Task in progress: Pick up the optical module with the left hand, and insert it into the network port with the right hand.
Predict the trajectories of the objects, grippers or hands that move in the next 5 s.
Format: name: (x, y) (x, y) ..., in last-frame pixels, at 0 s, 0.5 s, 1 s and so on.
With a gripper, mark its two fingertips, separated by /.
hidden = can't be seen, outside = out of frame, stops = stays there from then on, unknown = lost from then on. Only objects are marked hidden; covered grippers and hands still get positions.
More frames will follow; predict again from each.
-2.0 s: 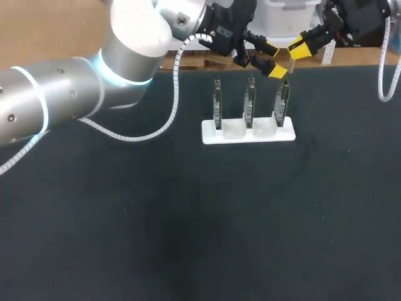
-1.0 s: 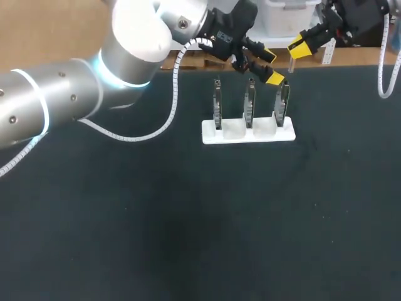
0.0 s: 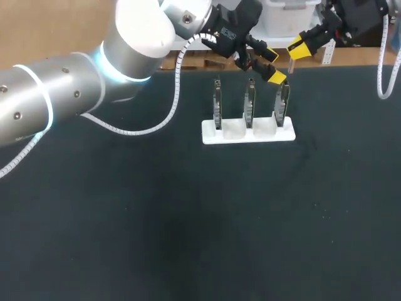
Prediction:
small silver optical module: (291, 63) (291, 64) (292, 64) (293, 65) (293, 69) (292, 72) (290, 74) stops
robot's right gripper: (290, 55)/(289, 52) (290, 55)/(289, 52) (290, 56)/(288, 53) (292, 56)/(291, 53) (291, 61)/(289, 58) (290, 64)/(289, 61) (287, 66)/(286, 63) stops

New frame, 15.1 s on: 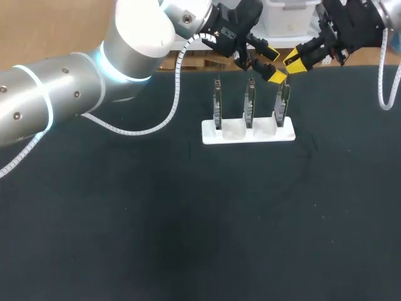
robot's right gripper: (287, 69)/(286, 65) (287, 71)/(285, 68) (286, 74)/(285, 71) (286, 76)/(285, 72) (286, 77)/(284, 70) (291, 79)/(284, 55) (301, 79)/(294, 55) (304, 74)/(301, 62) (299, 67)/(299, 66) (288, 68)/(288, 68) (287, 70)/(287, 70)

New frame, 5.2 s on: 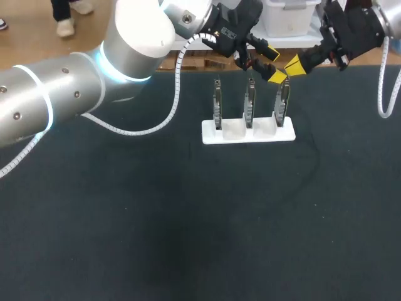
robot's left gripper: (276, 58)/(282, 78) (276, 58)/(282, 78) (276, 58)/(282, 78) (276, 58)/(282, 78) (276, 58)/(282, 78) (276, 58)/(282, 78) (276, 58)/(282, 78) (276, 58)/(282, 78) (276, 58)/(282, 78) (275, 57)/(281, 77) (263, 48)/(272, 69)
robot's right gripper: (287, 71)/(287, 71) (287, 72)/(287, 72) (286, 72)/(286, 72) (285, 73)/(285, 72) (285, 74)/(285, 74) (285, 76)/(285, 76) (285, 78)/(285, 77) (283, 75)/(283, 74) (288, 63)/(288, 63) (296, 57)/(296, 56) (306, 46)/(306, 45)

